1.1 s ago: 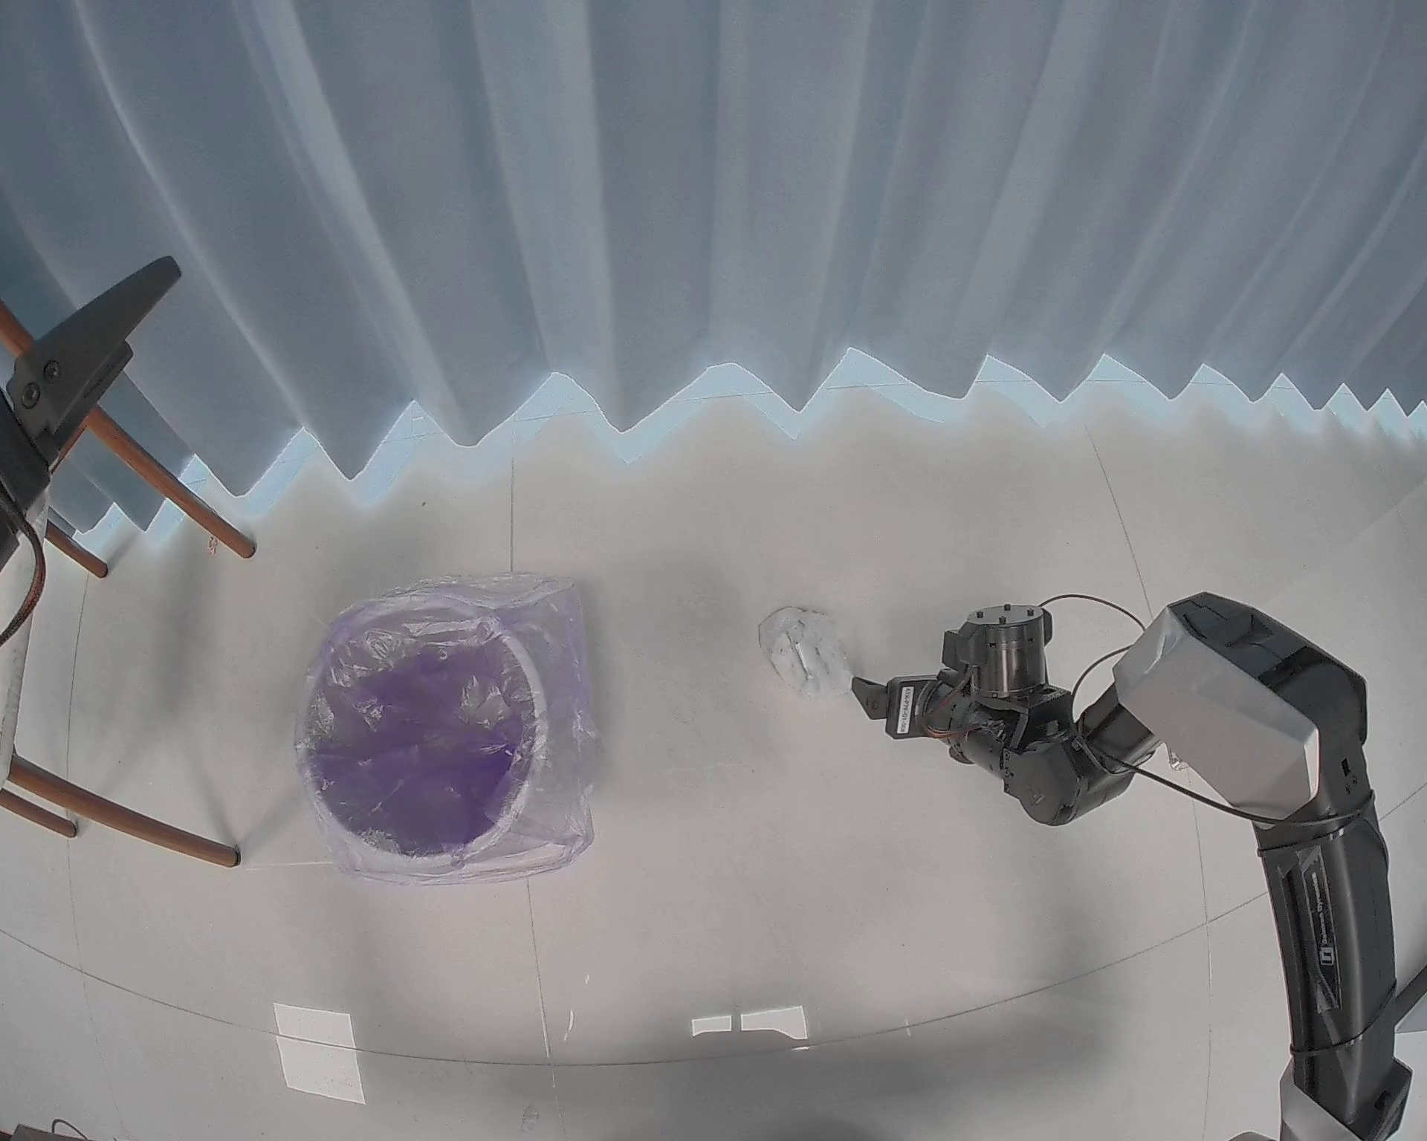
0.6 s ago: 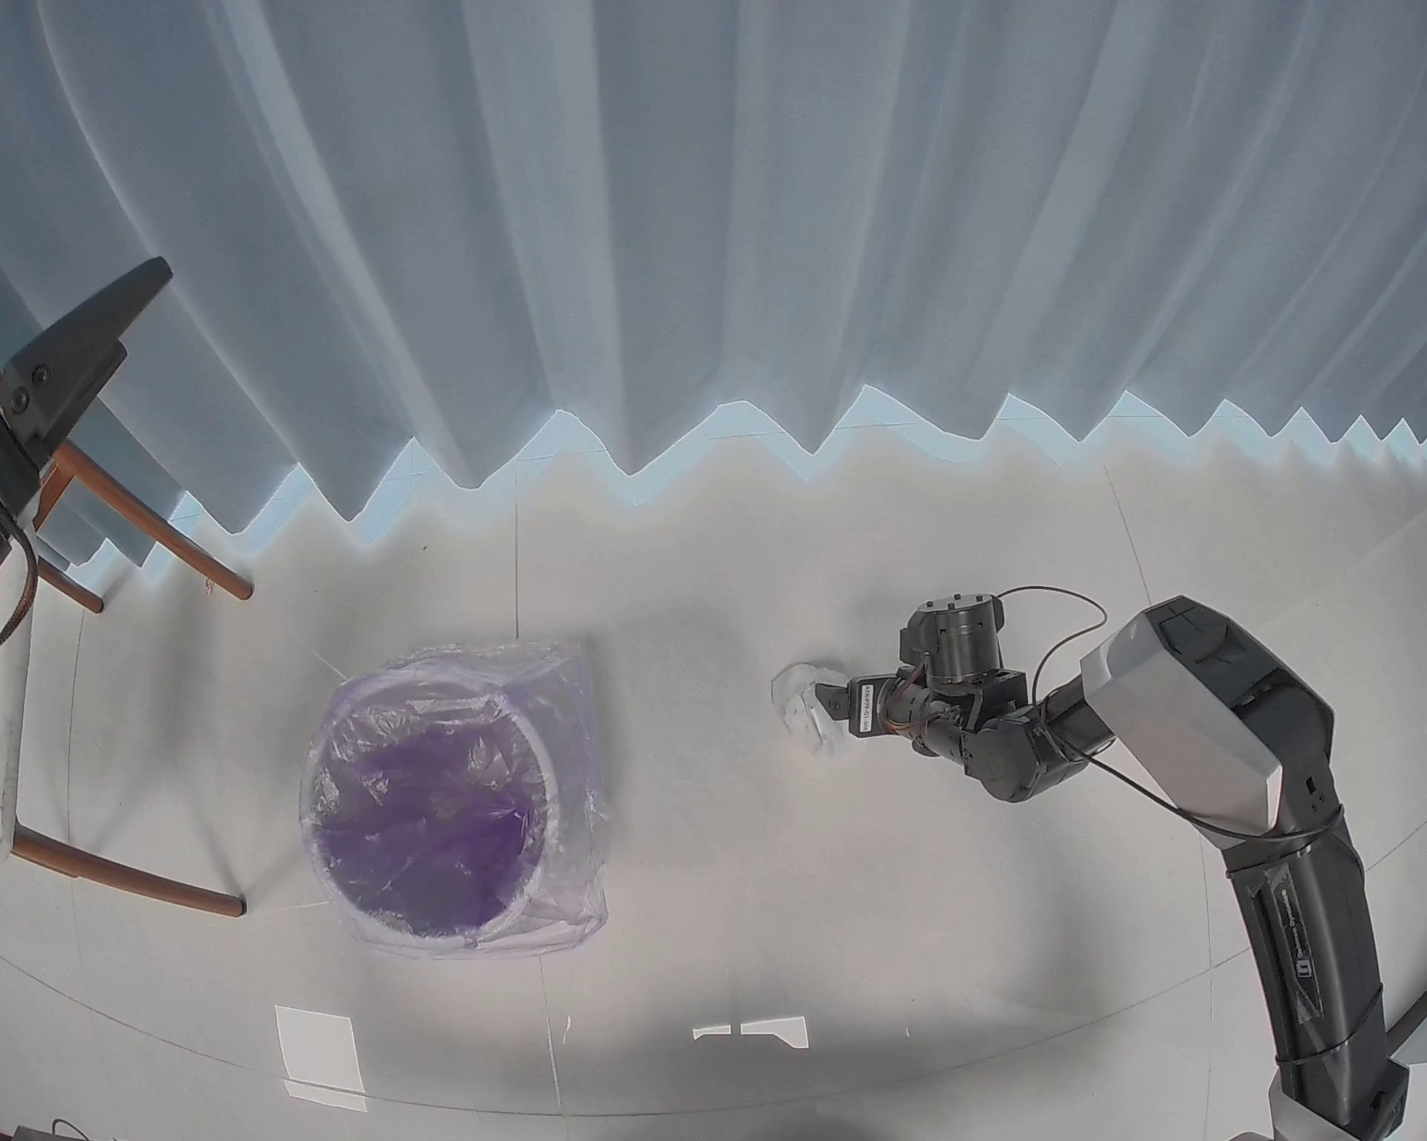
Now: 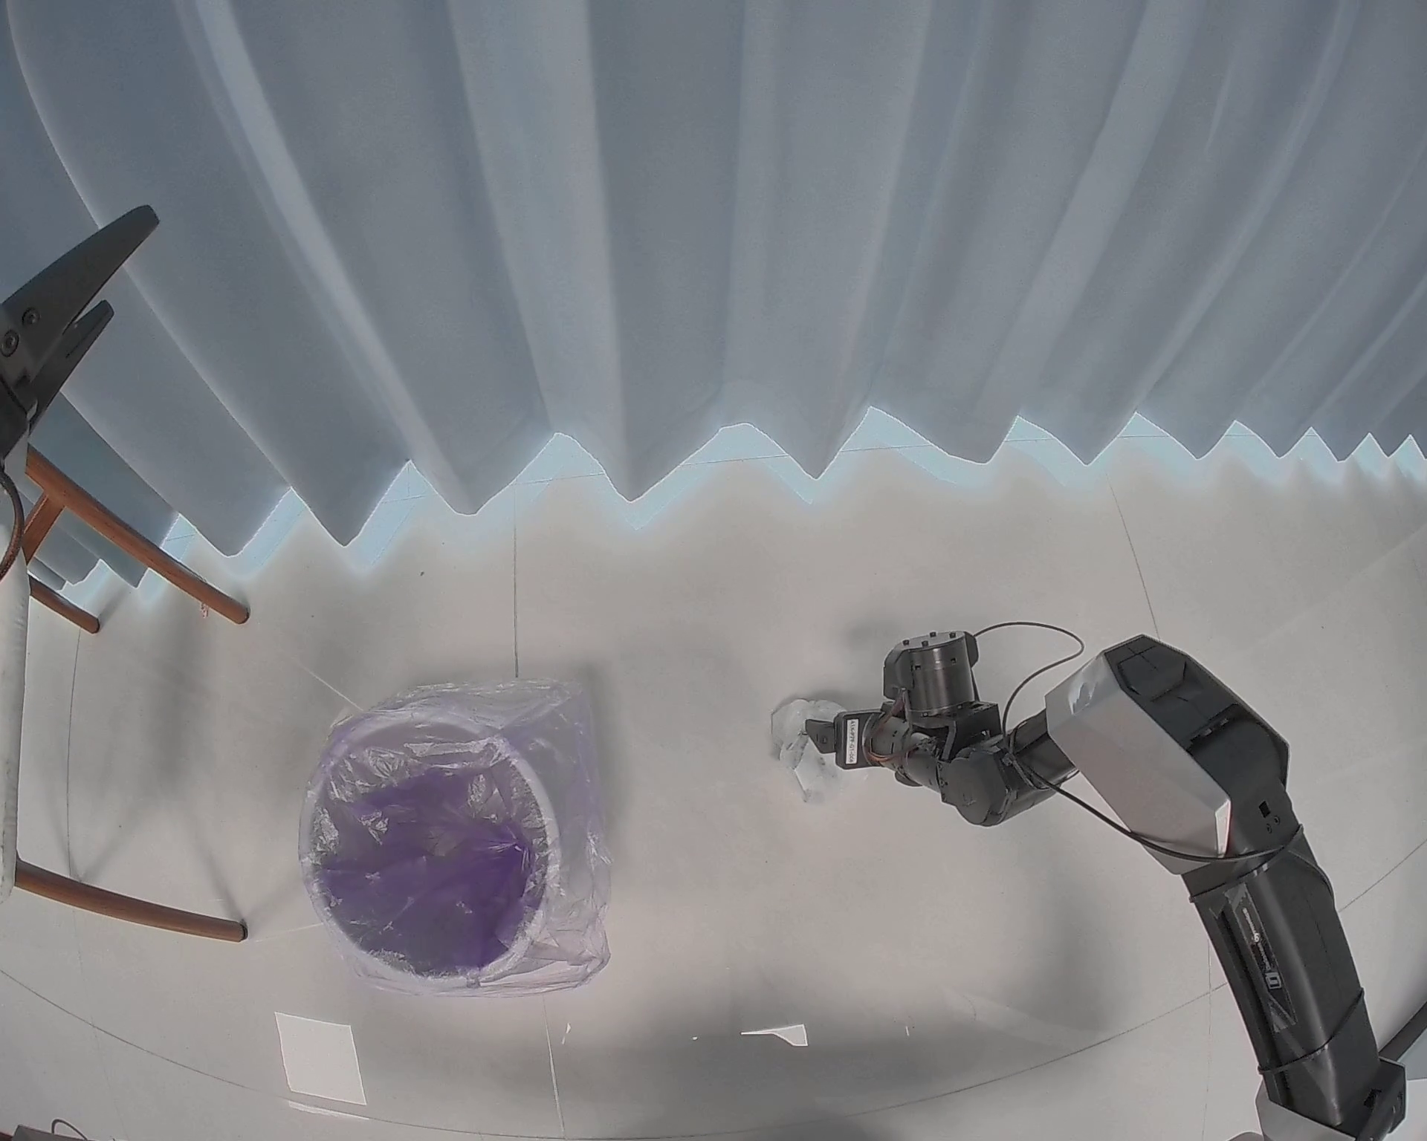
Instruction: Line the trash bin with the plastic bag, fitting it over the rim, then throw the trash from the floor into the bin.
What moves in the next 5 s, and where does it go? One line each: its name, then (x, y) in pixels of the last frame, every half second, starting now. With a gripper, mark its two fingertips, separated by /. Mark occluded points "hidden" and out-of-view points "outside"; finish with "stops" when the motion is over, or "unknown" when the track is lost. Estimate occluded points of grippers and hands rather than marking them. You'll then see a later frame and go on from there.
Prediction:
crumpled white plastic bag: (812, 747) (812, 747) (812, 747) (809, 745) (808, 668) (811, 541) (780, 556) (726, 665) (673, 774) (677, 847) (684, 871)
robot's left gripper: (106, 308)/(147, 222) (107, 309)/(147, 223) (105, 307)/(145, 222) (110, 315)/(151, 232) (108, 304)/(149, 219) (119, 316)/(164, 238) (188, 369)/(239, 314) (207, 394)/(260, 348) (229, 420)/(293, 416) (229, 425)/(291, 424) (231, 431)/(294, 433)
robot's right gripper: (814, 725)/(896, 717) (760, 749)/(847, 736) (762, 733)/(849, 722) (795, 745)/(831, 741) (820, 713)/(827, 714) (838, 578)/(845, 581) (768, 511)/(774, 516) (722, 600)/(730, 603) (687, 790)/(696, 789) (698, 856)/(707, 854) (707, 899)/(715, 897)

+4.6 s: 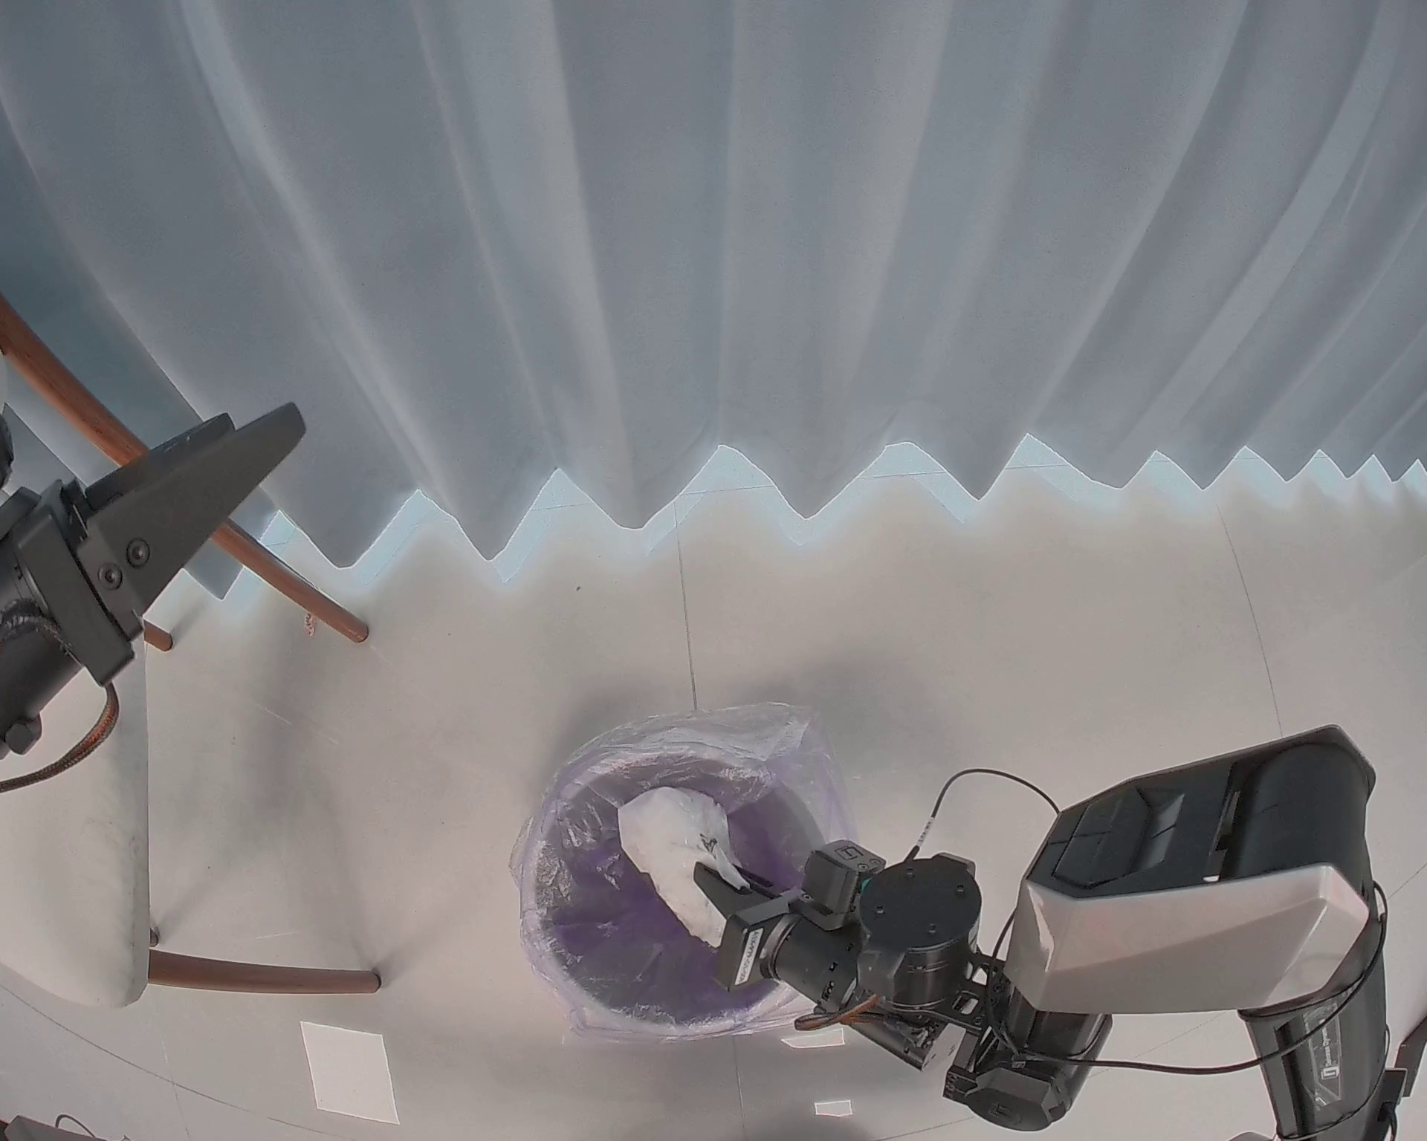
crumpled white plastic bag: (680, 860) (685, 874) (690, 887) (696, 900) stops
robot's left gripper: (229, 425)/(291, 424) (232, 434)/(295, 436) (235, 439)/(298, 443) (234, 439)/(298, 443) (194, 446)/(262, 471) (25, 569)/(66, 603) outside outside/(56, 945) (89, 950)/(197, 1038) (66, 949)/(172, 1014) (29, 944)/(126, 979)
robot's right gripper: (704, 871)/(713, 869) (706, 904)/(714, 902) (657, 935)/(761, 900) (655, 931)/(760, 896) (762, 743)/(876, 724) (1179, 618)/(1261, 620) (1363, 658)/(1425, 660) (1380, 775)/outside (1335, 938)/(1409, 888) (1345, 945)/(1418, 903) (1354, 945)/(1426, 905)

